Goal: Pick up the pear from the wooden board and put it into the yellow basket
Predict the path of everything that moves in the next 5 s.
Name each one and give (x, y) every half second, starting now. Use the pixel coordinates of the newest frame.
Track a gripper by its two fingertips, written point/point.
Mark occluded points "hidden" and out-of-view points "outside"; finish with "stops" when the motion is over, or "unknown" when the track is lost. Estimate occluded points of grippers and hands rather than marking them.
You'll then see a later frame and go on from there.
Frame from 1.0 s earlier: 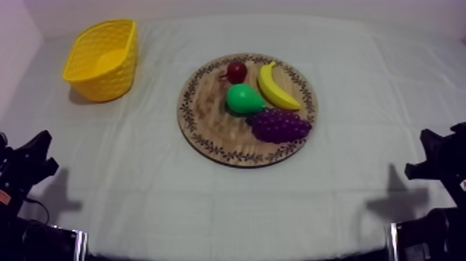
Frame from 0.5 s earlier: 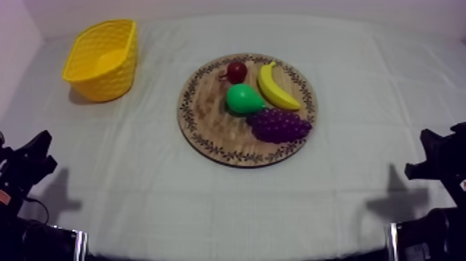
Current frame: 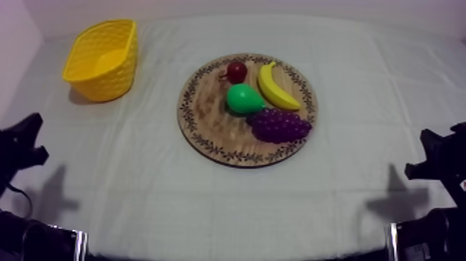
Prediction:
green pear: (245, 99) (245, 99) (245, 99) (245, 99) (245, 99) (245, 99) (246, 100) (246, 98) (243, 87) (207, 46) (139, 10)
robot's left gripper: (42, 122)/(42, 122) (38, 27)/(38, 27) outside (230, 49)/(230, 49) (224, 66)/(234, 78) (215, 56)/(245, 95) (218, 73)/(246, 109) (224, 91)/(248, 122) (221, 94)/(242, 113) (195, 57)/(220, 76) (109, 11)/(136, 21)

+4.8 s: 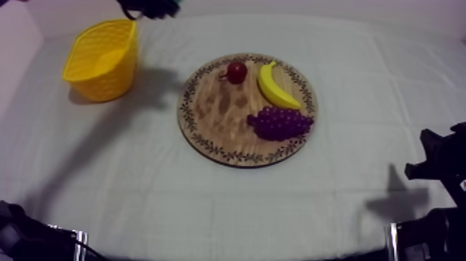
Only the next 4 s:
green pear: (159, 1) (108, 22) (95, 43) (105, 59) (109, 64) stops
robot's left gripper: (140, 15)/(168, 29) (89, 33)/(115, 40) (82, 59)/(105, 62) (83, 61)/(109, 64) (93, 53)/(99, 54) (74, 51)/(75, 51) (43, 96)/(43, 96) (48, 142)/(48, 142) (51, 139)/(51, 139)

